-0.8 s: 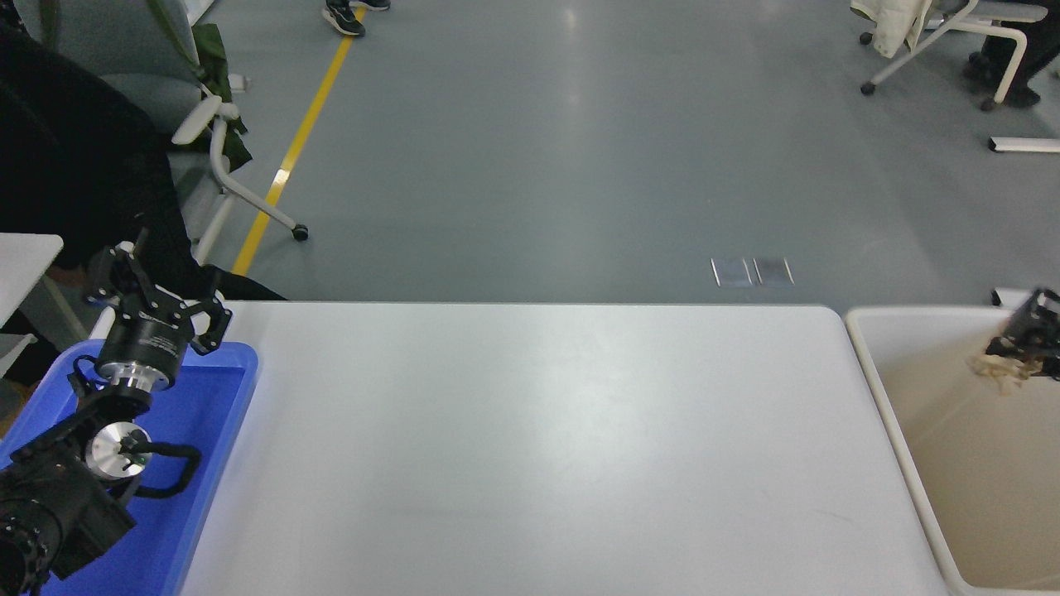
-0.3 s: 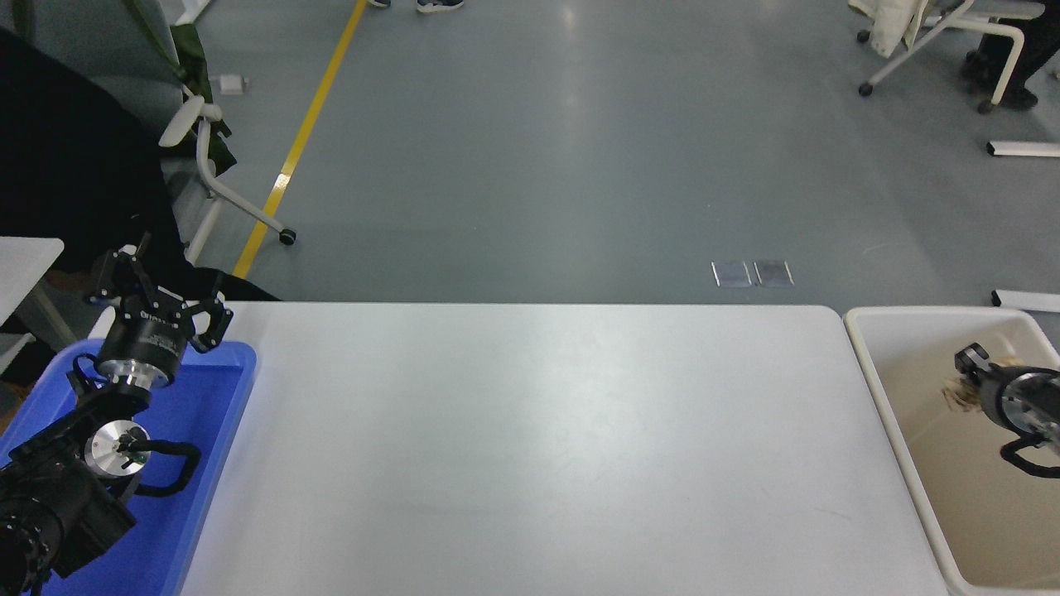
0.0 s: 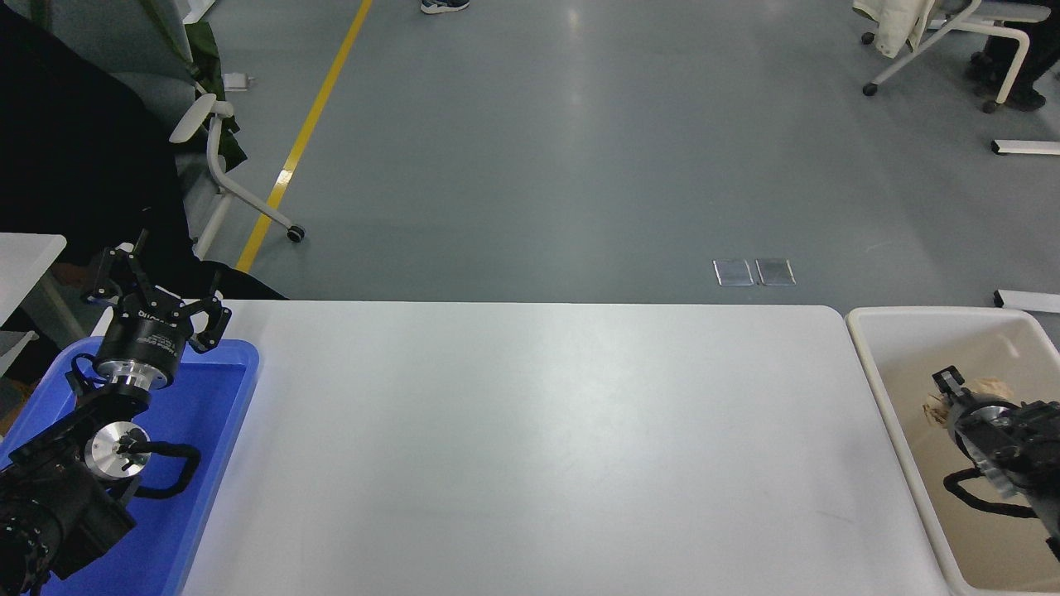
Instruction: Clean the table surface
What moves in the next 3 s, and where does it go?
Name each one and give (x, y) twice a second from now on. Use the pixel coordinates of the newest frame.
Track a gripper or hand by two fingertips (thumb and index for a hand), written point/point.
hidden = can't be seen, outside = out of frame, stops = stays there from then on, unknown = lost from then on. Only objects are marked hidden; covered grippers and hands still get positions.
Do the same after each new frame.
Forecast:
crumpled brown paper: (967, 406) (960, 429) (940, 455) hidden hidden hidden hidden
human hand: outside (98, 265)/(88, 276) (187, 246)/(178, 255) (205, 235)/(196, 243) (197, 236)/(189, 244) stops
robot's right gripper: (955, 398)/(955, 398) (955, 424)/(955, 424) (949, 402)/(979, 463) (975, 392)/(1002, 454) (1008, 318)/(1013, 380) (926, 242)/(891, 301) (785, 251)/(741, 302)

